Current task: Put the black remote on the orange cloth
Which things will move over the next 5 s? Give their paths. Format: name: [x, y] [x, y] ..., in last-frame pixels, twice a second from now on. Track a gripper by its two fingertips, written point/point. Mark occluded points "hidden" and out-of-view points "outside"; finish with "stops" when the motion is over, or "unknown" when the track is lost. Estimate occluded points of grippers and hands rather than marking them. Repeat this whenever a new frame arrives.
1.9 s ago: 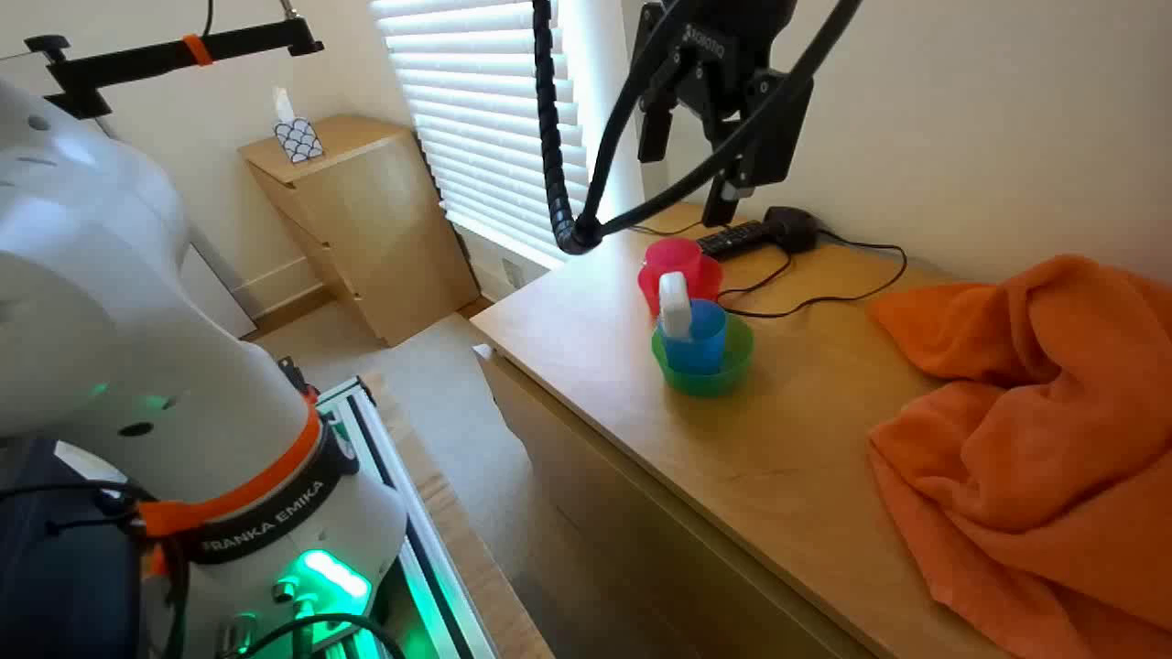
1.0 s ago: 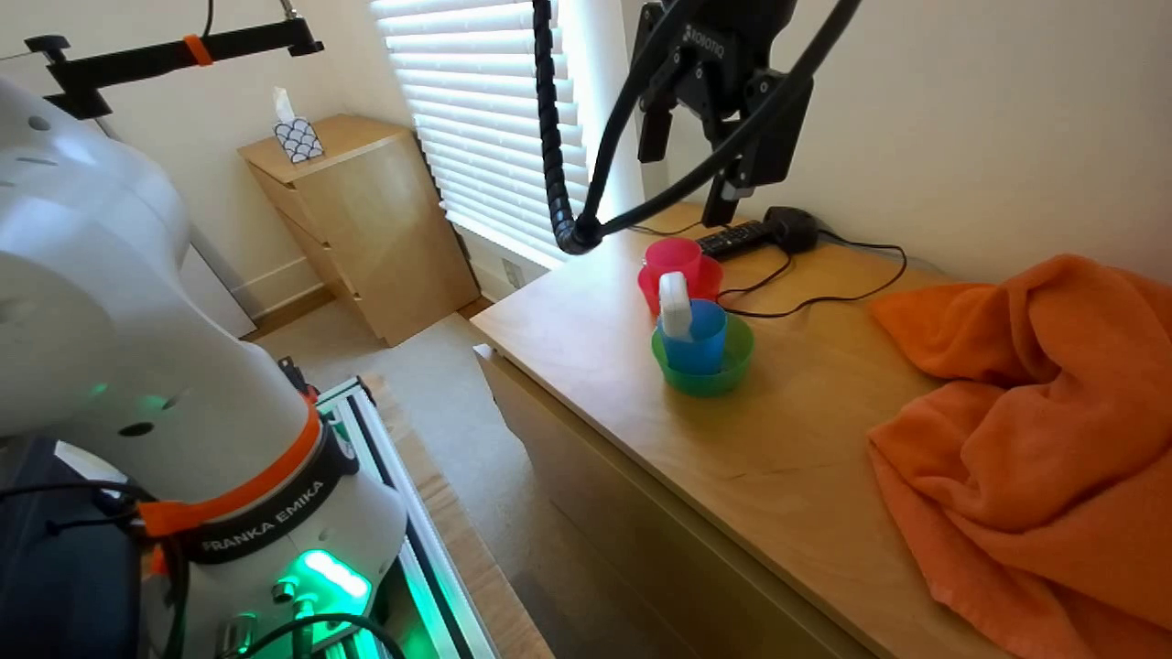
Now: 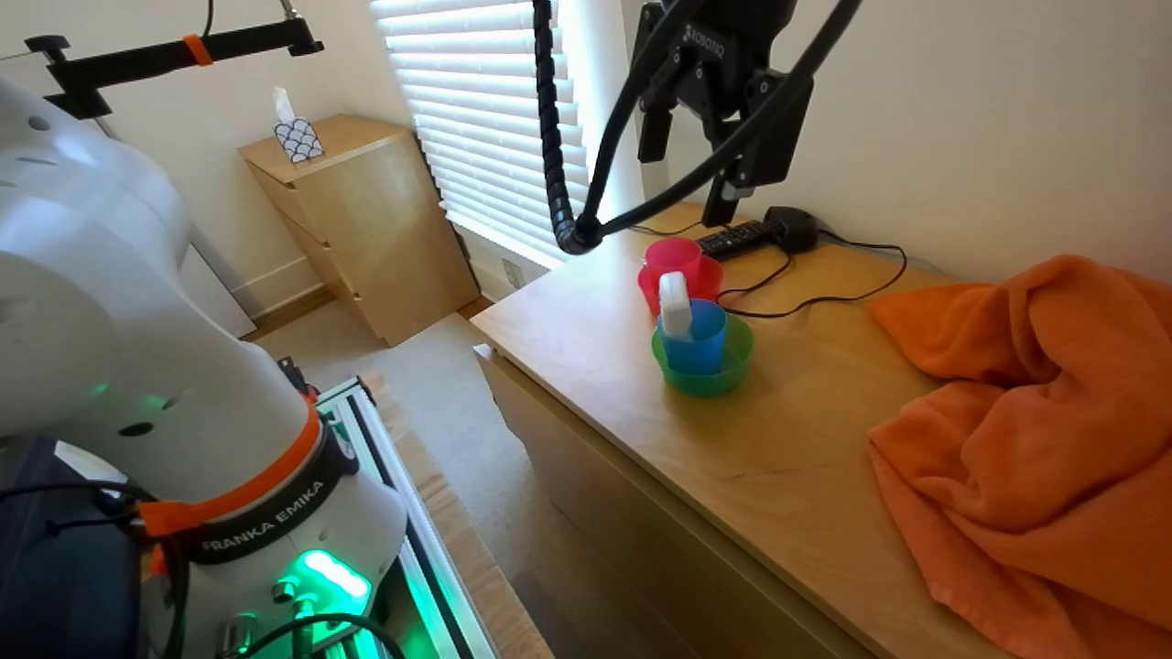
gripper: [714, 225]/[653, 167] [714, 225]/[653, 167] [714, 225]/[653, 167] [739, 193]/[688, 151] [687, 187]/[658, 154] [677, 204]/[648, 173] [700, 203]/[670, 184] [708, 224]/[680, 204] [724, 254]/[699, 230] [726, 262]/[699, 241] [724, 256]/[707, 246]

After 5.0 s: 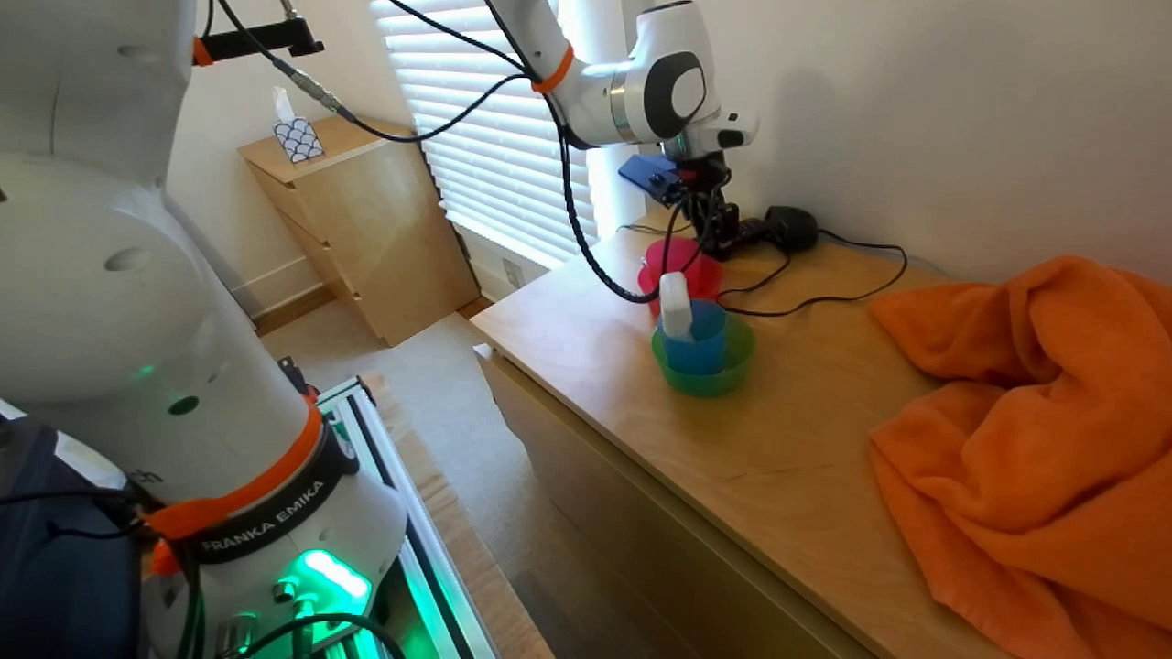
black remote: [710, 242] [698, 233] [679, 189] [734, 168] [780, 165] [830, 239] [850, 275] [926, 259] [1033, 242] [1121, 260] [1145, 312]
gripper: [724, 256]/[707, 246] [717, 246]/[699, 235] [695, 204]/[682, 190] [768, 193]/[762, 171] [775, 187]/[779, 163] [831, 262]/[854, 235] [823, 312]/[856, 288] [939, 295]/[955, 268] [993, 271]/[993, 243] outside/[1169, 263] [1157, 337]/[1134, 302]

